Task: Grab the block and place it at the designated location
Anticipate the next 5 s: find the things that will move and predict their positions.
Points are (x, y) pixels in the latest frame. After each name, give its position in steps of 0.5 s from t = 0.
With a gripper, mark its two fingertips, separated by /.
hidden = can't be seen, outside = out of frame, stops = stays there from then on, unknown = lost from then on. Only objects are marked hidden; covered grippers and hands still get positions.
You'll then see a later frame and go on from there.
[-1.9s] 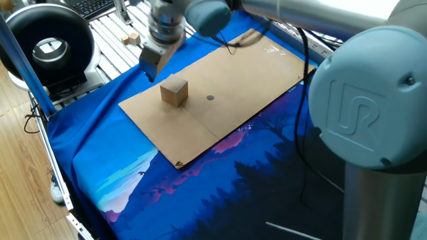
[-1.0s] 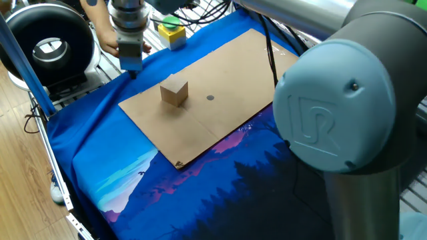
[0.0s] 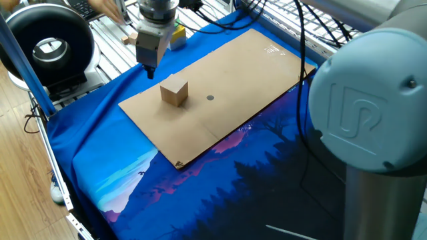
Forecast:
gripper: (151, 76)/(164, 55) (156, 72)/(176, 53) (151, 78)/(172, 61) (150, 84)/(166, 65) (151, 85)/(166, 65) (154, 85)/(169, 66) (156, 87)/(170, 68) (159, 89)/(173, 69) (162, 90)/(175, 70) (166, 88)/(173, 78) (168, 88)/(175, 79)

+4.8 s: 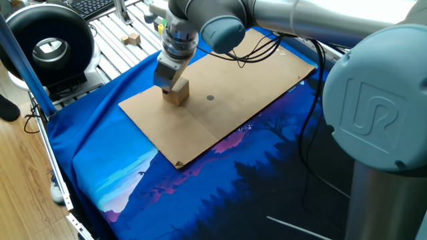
wooden cube: (175, 89) (176, 89) (177, 89) (180, 90) (184, 91) (188, 90) (193, 88) (196, 89) (200, 89) (203, 89) (204, 90)
gripper: (167, 88)/(174, 78) (171, 85)/(172, 83) (172, 84)/(173, 82) (174, 84)/(175, 82) (178, 85)/(179, 84) (184, 84)/(185, 82) (188, 81)/(189, 80) (192, 83)/(193, 82) (197, 86)/(198, 84) (199, 81)/(201, 80) (199, 86)/(200, 85)

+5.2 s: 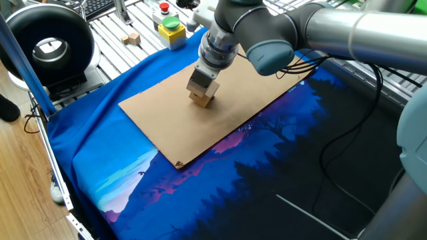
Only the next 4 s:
gripper: (200, 86)/(201, 84) (200, 84)/(201, 82) (197, 87)/(202, 79) (196, 89)/(202, 78) (194, 92)/(204, 76) (190, 97)/(206, 70) (192, 93)/(204, 70) (192, 84)/(198, 72) (199, 84)/(205, 74)

